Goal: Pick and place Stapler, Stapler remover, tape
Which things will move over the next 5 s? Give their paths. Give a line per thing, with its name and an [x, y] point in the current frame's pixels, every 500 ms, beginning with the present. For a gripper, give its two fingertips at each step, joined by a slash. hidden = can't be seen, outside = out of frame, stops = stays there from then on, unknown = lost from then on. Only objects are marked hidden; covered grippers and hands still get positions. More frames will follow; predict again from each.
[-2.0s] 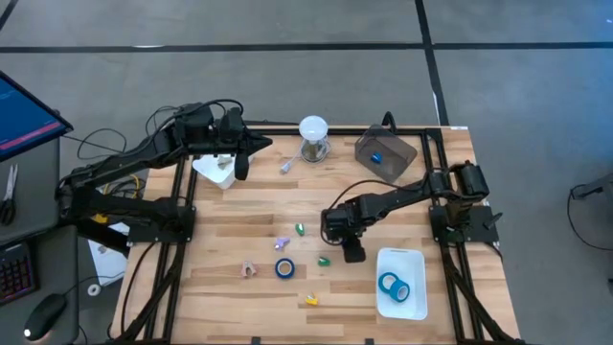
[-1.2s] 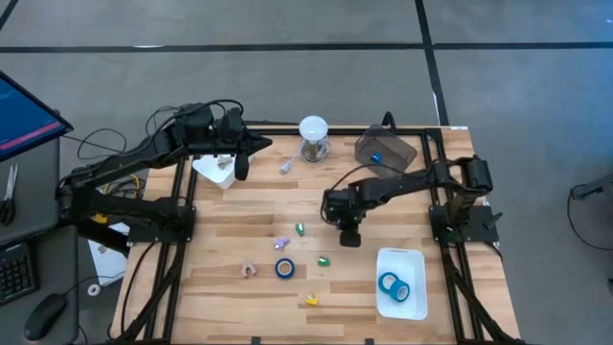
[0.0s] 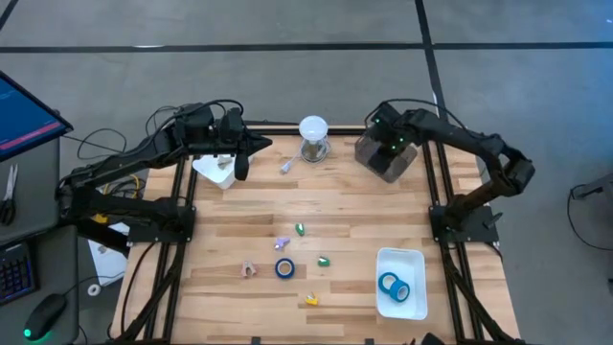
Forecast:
robot's right gripper: [381, 156]/[383, 154] [390, 148]/[392, 147] [389, 157]/[391, 155] [388, 162]/[390, 160] [386, 164]/[391, 159] [390, 165]/[396, 155] [394, 157]/[401, 146] [390, 155]/[397, 146] [391, 154]/[395, 147] [382, 157]/[385, 151] [356, 166]/[358, 161]

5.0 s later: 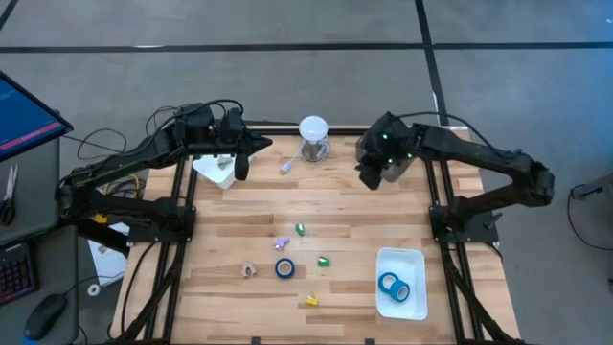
robot's left gripper: [273, 142]/[273, 142] [273, 142]/[273, 142] [273, 143]/[273, 143] [277, 160]/[277, 160] [298, 195]/[298, 196] [294, 223]/[295, 223] [291, 233]/[293, 237] [277, 233]/[281, 242] [283, 236]/[288, 244] [282, 240]/[286, 246] [284, 244]/[285, 245]
robot's right gripper: [356, 166]/[358, 161] [342, 176]/[344, 169] [333, 159]/[335, 153] [339, 160]/[342, 154] [367, 143]/[370, 137] [387, 142]/[390, 136] stops

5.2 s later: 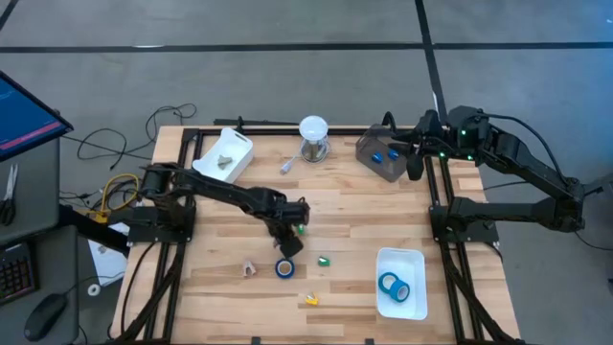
robot's left gripper: [287, 239]/[288, 239] [280, 190]/[281, 190] [251, 141]/[252, 142] [233, 132]/[234, 132] [228, 153]/[229, 154] [229, 161]/[229, 162] [229, 158]/[233, 160] [232, 156]/[235, 157] [234, 160]/[234, 160] [235, 173]/[235, 174] [243, 198]/[243, 198]

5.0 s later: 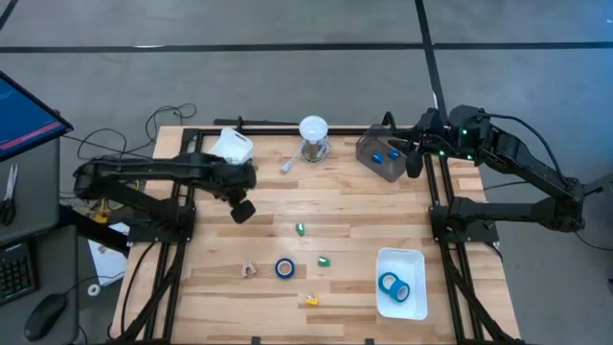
robot's left gripper: [243, 198]/[243, 198] [240, 230]/[240, 230] [248, 237]/[248, 237] [238, 252]/[238, 252] [230, 243]/[231, 243] [237, 257]/[237, 257] [238, 261]/[238, 261] [248, 260]/[248, 260] [243, 259]/[247, 264] [245, 260]/[253, 269] [244, 261]/[251, 268]

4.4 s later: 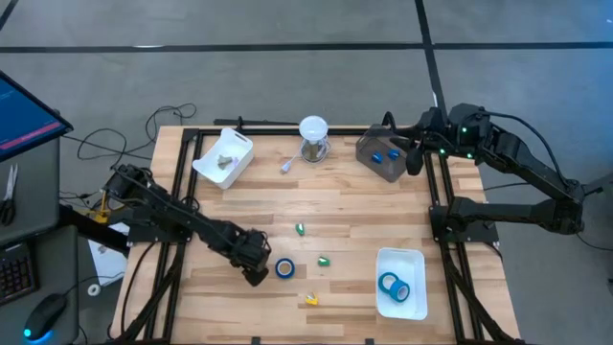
robot's left gripper: [244, 262]/[252, 270] [244, 261]/[251, 268] [245, 255]/[253, 261] [242, 258]/[250, 264] [242, 252]/[250, 258] [249, 252]/[257, 257] [256, 255]/[257, 255] [260, 251]/[260, 251] [258, 246]/[258, 246] [248, 249]/[250, 250] [251, 253]/[258, 257]

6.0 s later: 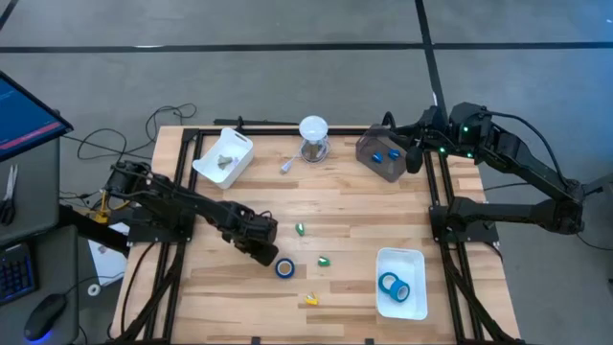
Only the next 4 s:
robot's left gripper: [254, 255]/[259, 258] [257, 257]/[258, 257] [261, 253]/[261, 253] [256, 222]/[256, 222] [242, 178]/[242, 178] [222, 152]/[222, 152] [220, 151]/[220, 151] [223, 158]/[223, 158] [223, 155]/[225, 155]

